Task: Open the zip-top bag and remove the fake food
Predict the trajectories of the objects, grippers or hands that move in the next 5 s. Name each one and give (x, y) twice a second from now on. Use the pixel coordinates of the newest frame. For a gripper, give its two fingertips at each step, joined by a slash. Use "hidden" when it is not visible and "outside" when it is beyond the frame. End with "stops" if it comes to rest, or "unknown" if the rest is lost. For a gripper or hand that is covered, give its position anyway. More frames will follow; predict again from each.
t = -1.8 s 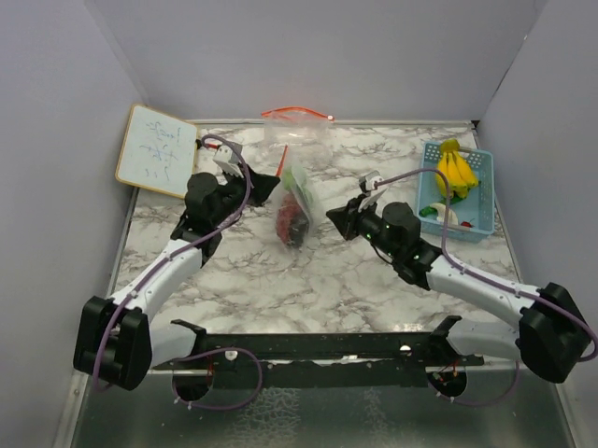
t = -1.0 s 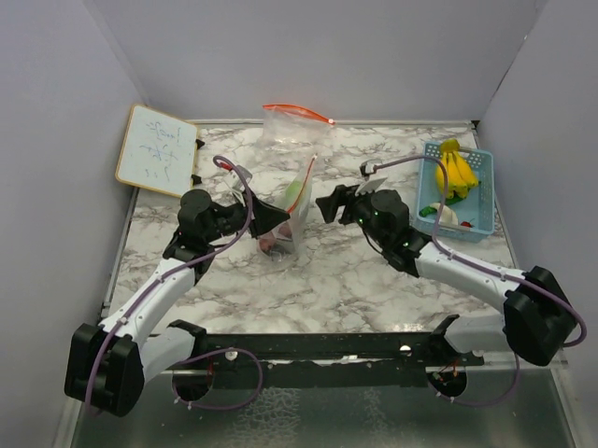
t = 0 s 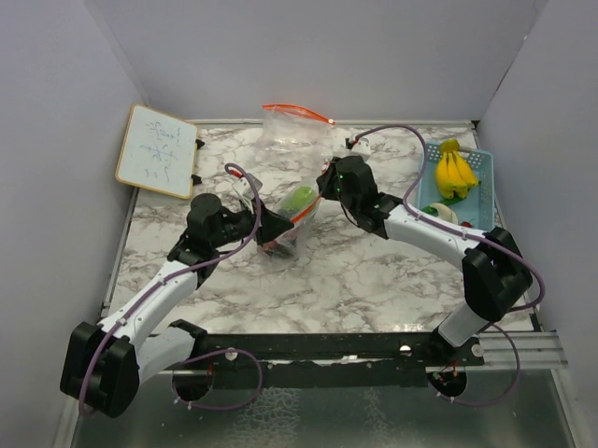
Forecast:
clear zip-top bag with orange zipper: (293, 218) (298, 218) (302, 215) (310, 211) (316, 213) (318, 212) (319, 211) (320, 210) (315, 206) (300, 202) (303, 217)
round light green fake fruit: (301, 198) (306, 196) (313, 195) (320, 192) (325, 193) (329, 195) (332, 197) (334, 198) (330, 199) (320, 204) (328, 223)
dark green fake cucumber: (297, 209) hidden hidden hidden hidden hidden hidden hidden (333, 209) (324, 213) (334, 236)
red fake grapes: (278, 243) (281, 239) (288, 235) (297, 229) (305, 225) (306, 225) (306, 226) (307, 225) (303, 222) (293, 220) (297, 234)
dark purple fake fruit: (284, 249) (289, 246) hidden hidden hidden hidden hidden hidden hidden (292, 234) (293, 250)
robot's left gripper: (293, 223)/(294, 223) (300, 191)/(315, 206) (321, 203)/(337, 220) (326, 211)/(327, 212) (323, 206)/(323, 206) (313, 194)/(323, 208) (333, 185)/(351, 209) (339, 192)/(344, 199) (329, 187)/(330, 187) (311, 170)/(311, 170) (305, 182)/(305, 182)
robot's right gripper: (319, 179)/(322, 179) (325, 178)/(327, 178) (325, 172)/(326, 172) (330, 169)/(332, 170) (336, 170)/(353, 171) (358, 169)/(385, 168) (372, 168)/(397, 171) (376, 172)/(399, 176) (372, 176)/(395, 178) (344, 176)/(368, 158) (334, 194)/(346, 168)

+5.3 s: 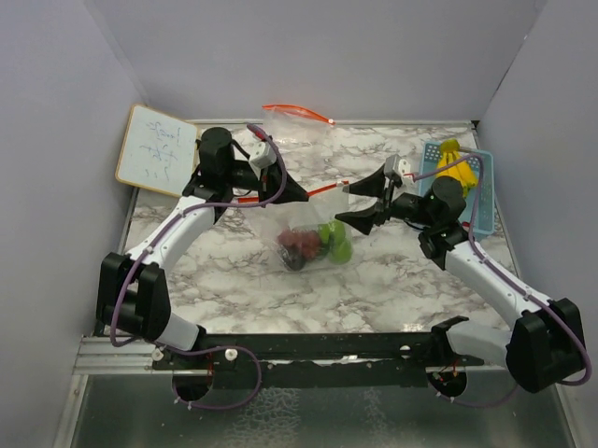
clear zip-top bag with orange zipper: (304, 225) (312, 236) (322, 241) (328, 244) (329, 244) (329, 244) (331, 243) (339, 238) (344, 227) (347, 224) (349, 228)
round light green fake fruit: (333, 233) (341, 243) (349, 247) (353, 249) (353, 249) (354, 250) (356, 249) (362, 244) (368, 234) (371, 230) (375, 233)
dark green fake cucumber: (339, 248) (347, 256) (357, 260) (363, 264) (363, 264) (363, 265) (365, 264) (372, 259) (378, 250) stops
red fake grapes: (300, 242) (310, 249) (321, 254) (327, 257) (327, 258) (327, 258) (329, 257) (335, 250) (341, 239) (345, 237) (347, 242)
dark purple fake fruit: (293, 259) (301, 261) (312, 266) (319, 271) (319, 271) (319, 271) (321, 270) (327, 264) (333, 252) (338, 251) (339, 256)
robot's left gripper: (308, 196)/(308, 196) (318, 213)/(318, 214) (321, 191)/(322, 212) (353, 198)/(352, 219) (354, 205)/(354, 209) (355, 205)/(355, 208) (348, 205)/(348, 208) (323, 204)/(324, 207) (297, 201)/(297, 203) (282, 207)/(283, 209) (285, 209)/(286, 210)
robot's right gripper: (337, 213)/(343, 189) (333, 220)/(333, 209) (338, 217)/(338, 216) (338, 219)/(338, 218) (338, 221)/(339, 219) (339, 221)/(339, 220) (341, 219)/(341, 217) (345, 212)/(345, 211) (348, 197)/(349, 196) (355, 190)/(356, 189) (359, 183)/(370, 171)

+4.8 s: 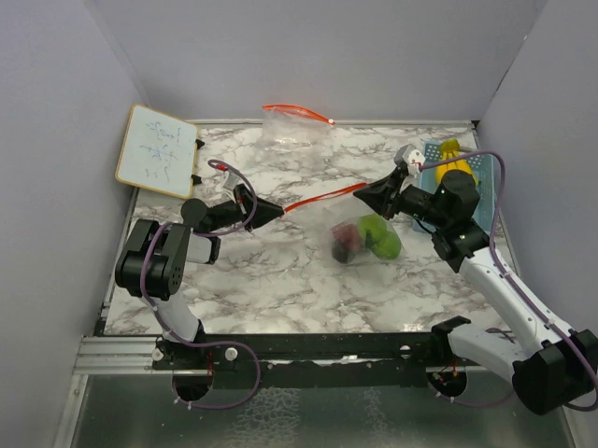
clear zip-top bag with orange zipper: (349, 224) (340, 217) (333, 210) stops
round light green fake fruit: (373, 229) (362, 222) (353, 215) stops
dark green fake cucumber: (385, 245) (367, 233) (356, 225) stops
red fake grapes: (347, 236) (332, 236) (323, 233) stops
dark purple fake fruit: (341, 252) (329, 250) stops
robot's left gripper: (282, 208)/(282, 209) (287, 201)/(287, 203) (319, 206)/(321, 217) (317, 181)/(323, 194) (311, 162)/(317, 171) (320, 171)/(326, 178) (310, 169)/(330, 186) (274, 136)/(304, 144) (298, 153)/(320, 167) (310, 163)/(329, 177) (312, 165)/(329, 177)
robot's right gripper: (355, 190)/(357, 188) (360, 179)/(377, 163) (351, 181)/(365, 174) (358, 187)/(372, 183) (358, 190)/(372, 186) (358, 191)/(371, 187) (358, 192)/(371, 188) (359, 194)/(372, 190) (361, 193)/(375, 191) (359, 199)/(385, 194) (365, 180)/(395, 180)

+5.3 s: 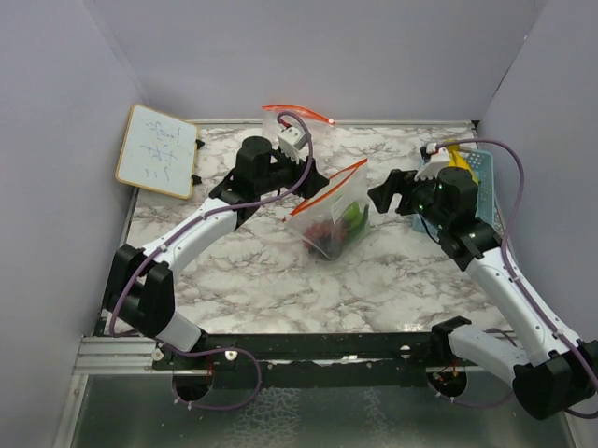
clear zip-top bag with orange zipper: (331, 211) (329, 210) (321, 205) (306, 207) (316, 227) stops
round light green fake fruit: (352, 217) (350, 214) (334, 199) (306, 208) (324, 235) (325, 229) (326, 227) (326, 224) (337, 218) (378, 192) (418, 200)
dark green fake cucumber: (355, 227) (357, 224) (344, 217) hidden (304, 208) (303, 207) (301, 206) stops
red fake grapes: (323, 234) (323, 232) (305, 228) hidden hidden hidden hidden hidden hidden hidden hidden
dark purple fake fruit: (325, 247) (325, 247) (305, 239) hidden hidden hidden hidden hidden hidden hidden hidden
robot's left gripper: (315, 170)/(329, 181) (322, 186)/(325, 189) (307, 170)/(307, 171) (317, 180)/(317, 181) (333, 215)/(333, 215) (338, 214)/(338, 214) (335, 212)/(336, 212) (325, 212)/(326, 212) (328, 213)/(328, 213) (329, 212)/(329, 212) (332, 217)/(333, 217)
robot's right gripper: (370, 191)/(397, 188) (368, 195)/(394, 193) (362, 198)/(385, 195) (350, 196)/(366, 193) (348, 219)/(350, 219) (336, 229)/(339, 229) (318, 233)/(330, 229) (311, 234)/(326, 230) (318, 227)/(334, 223) (360, 201)/(378, 200) (424, 186)/(442, 195)

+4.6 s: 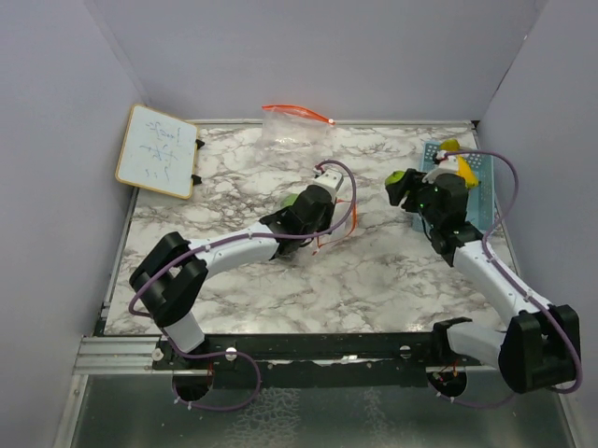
clear zip-top bag with orange zipper: (316, 227) (316, 227) (313, 228) (310, 229) (306, 230) (306, 230) (306, 230) (306, 229) (305, 225) (304, 222) (301, 220)
round light green fake fruit: (396, 180) (426, 207) (433, 213) stops
dark green fake cucumber: (298, 204) (298, 204) hidden hidden hidden hidden hidden hidden (331, 208) (362, 191) (413, 172)
robot's left gripper: (330, 214)/(331, 214) (332, 220)/(332, 220) (326, 218)/(327, 219) (323, 214)/(323, 214) (321, 217)/(321, 217) (319, 220)/(319, 220) (317, 221)/(318, 221) (317, 219)/(317, 219) (309, 213)/(310, 213) (304, 218)/(305, 218) (303, 218)/(303, 218)
robot's right gripper: (391, 186)/(410, 189) (424, 188)/(451, 204) (370, 191)/(391, 189) (331, 217)/(333, 217) (321, 222)/(325, 221) (310, 219)/(327, 206) (313, 225)/(318, 220) (319, 219)/(320, 217) (347, 216)/(349, 215) (387, 199)/(389, 199) (433, 195)/(435, 196)

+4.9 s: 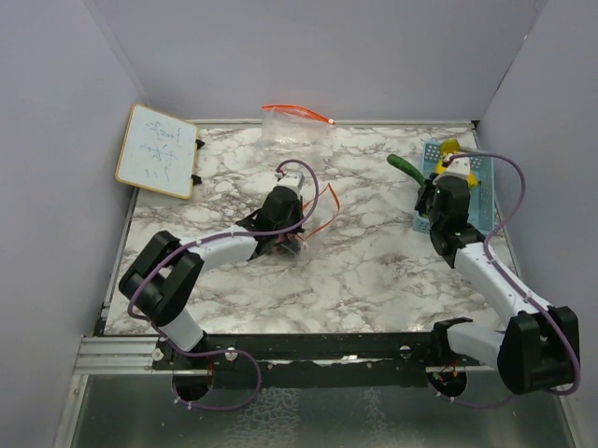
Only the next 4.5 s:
clear zip-top bag with orange zipper: (302, 220) (300, 221) (300, 221) (300, 221) (296, 224) (292, 227) (289, 229) stops
dark green fake cucumber: (406, 169) (433, 182) (442, 190) (439, 195) stops
dark purple fake fruit: (291, 245) (289, 246) (289, 246) (289, 246) (288, 247) (285, 248) (282, 249) (278, 251) stops
robot's left gripper: (302, 217)/(303, 217) (301, 219)/(302, 219) (302, 219)/(303, 219) (304, 219)/(304, 219) (307, 216)/(307, 216) (300, 217)/(300, 217) (295, 215)/(295, 215) (292, 216)/(292, 216) (290, 217)/(290, 217) (287, 214)/(287, 214)
robot's right gripper: (423, 189)/(425, 190) (449, 210)/(450, 212) (439, 201)/(462, 217) (427, 184)/(441, 188) (327, 208)/(330, 206) (302, 224)/(305, 223) (284, 231)/(295, 224) (284, 233)/(287, 232) (286, 226)/(287, 225) (272, 235)/(286, 227)

